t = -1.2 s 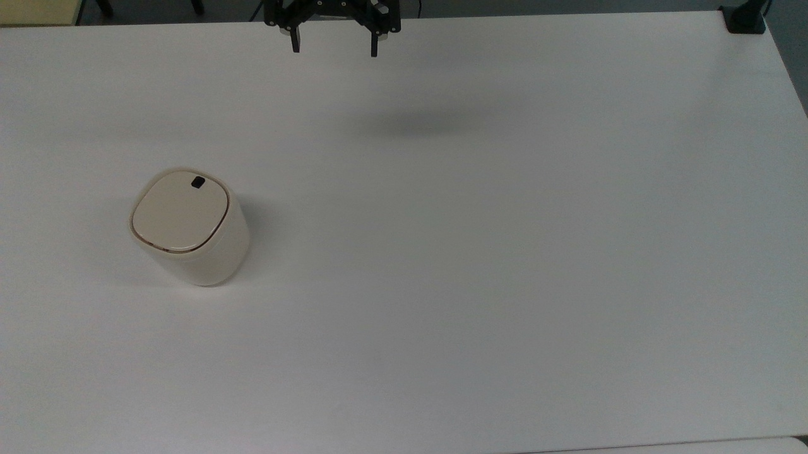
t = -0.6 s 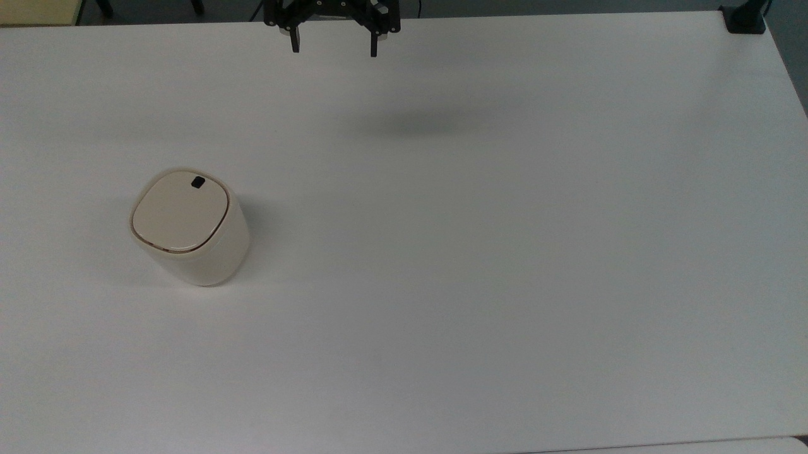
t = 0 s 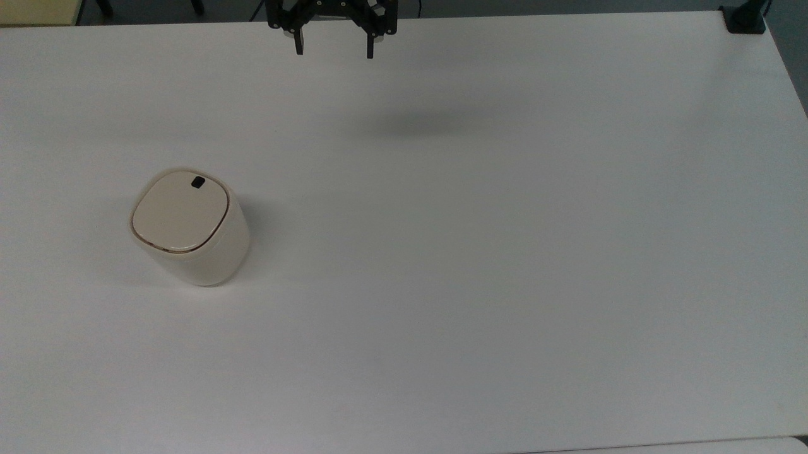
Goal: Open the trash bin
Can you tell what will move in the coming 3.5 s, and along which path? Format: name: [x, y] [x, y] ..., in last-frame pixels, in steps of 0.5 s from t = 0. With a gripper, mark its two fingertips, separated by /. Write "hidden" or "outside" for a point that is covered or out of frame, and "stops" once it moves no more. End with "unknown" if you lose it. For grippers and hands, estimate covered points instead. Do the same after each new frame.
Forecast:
cream trash bin lid: [181, 211] [181, 211] [181, 211] [181, 211] [181, 211] [179, 211] [159, 216] [148, 219]
gripper: [302, 50]/[367, 53] [326, 58]/[345, 59] [332, 62]/[340, 62] [299, 92]/[304, 93] [220, 165]/[221, 165] [199, 194]/[200, 194] [198, 174]/[199, 174] [299, 102]/[302, 102]

